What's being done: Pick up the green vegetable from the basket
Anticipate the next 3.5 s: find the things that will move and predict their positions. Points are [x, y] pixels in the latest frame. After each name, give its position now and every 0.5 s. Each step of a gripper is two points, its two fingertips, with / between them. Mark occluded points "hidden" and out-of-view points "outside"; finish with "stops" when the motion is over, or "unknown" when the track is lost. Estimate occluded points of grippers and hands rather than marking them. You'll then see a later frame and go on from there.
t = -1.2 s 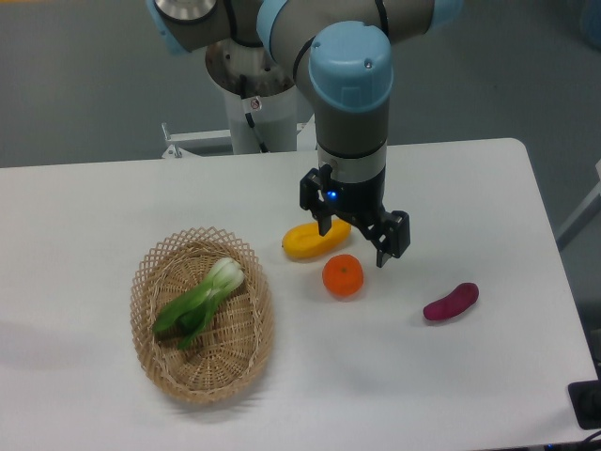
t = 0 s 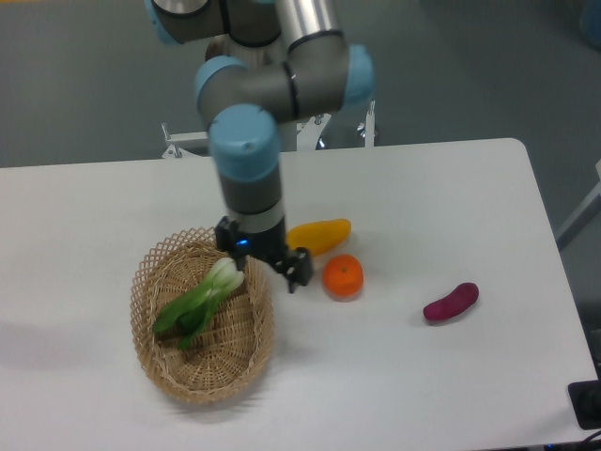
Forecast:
green bok choy: [197, 303] [197, 303] [197, 303] [199, 304] [205, 305] [211, 306] [227, 309] [293, 297]
gripper: [293, 288]/[244, 268] [244, 291]/[202, 267] [234, 301]/[194, 278] [230, 307]/[190, 284] [227, 308]/[209, 299] [225, 308]/[209, 299] [235, 310]/[218, 300] [303, 298]/[284, 288]

